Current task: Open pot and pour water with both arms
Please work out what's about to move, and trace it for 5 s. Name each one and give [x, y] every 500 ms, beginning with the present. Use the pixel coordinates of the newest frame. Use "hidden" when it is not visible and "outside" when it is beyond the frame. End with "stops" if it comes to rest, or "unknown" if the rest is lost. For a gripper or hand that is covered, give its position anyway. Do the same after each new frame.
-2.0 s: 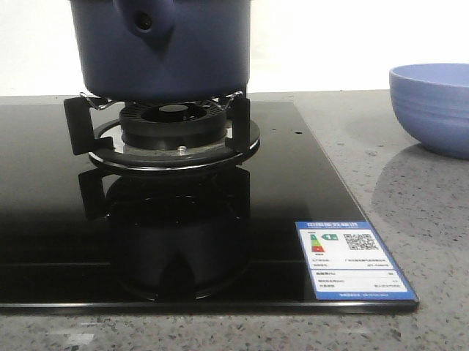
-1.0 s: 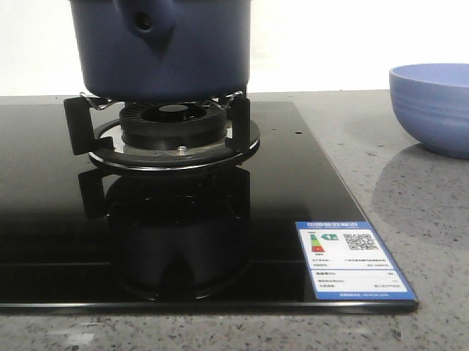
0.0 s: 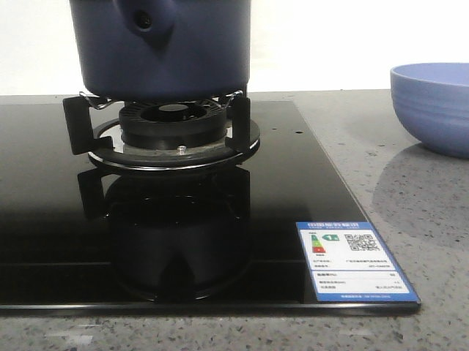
light blue bowl: [453, 109] [453, 109] [453, 109] [453, 109] [453, 109] [453, 109] [453, 109] [453, 109] [453, 109] [453, 109] [448, 91]

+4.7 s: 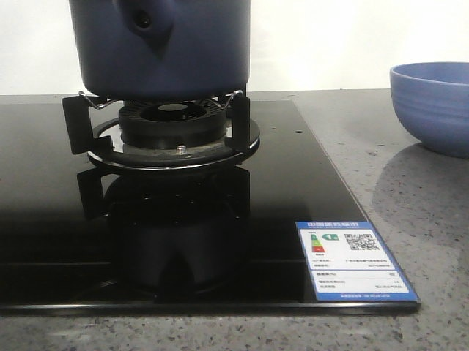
light blue bowl: [453, 109] [445, 78] [437, 48] [419, 9] hidden hidden hidden hidden hidden hidden hidden

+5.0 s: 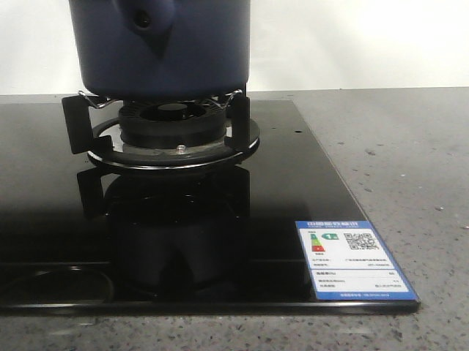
light blue bowl: hidden hidden hidden [397, 16] [431, 91] [436, 107] stops

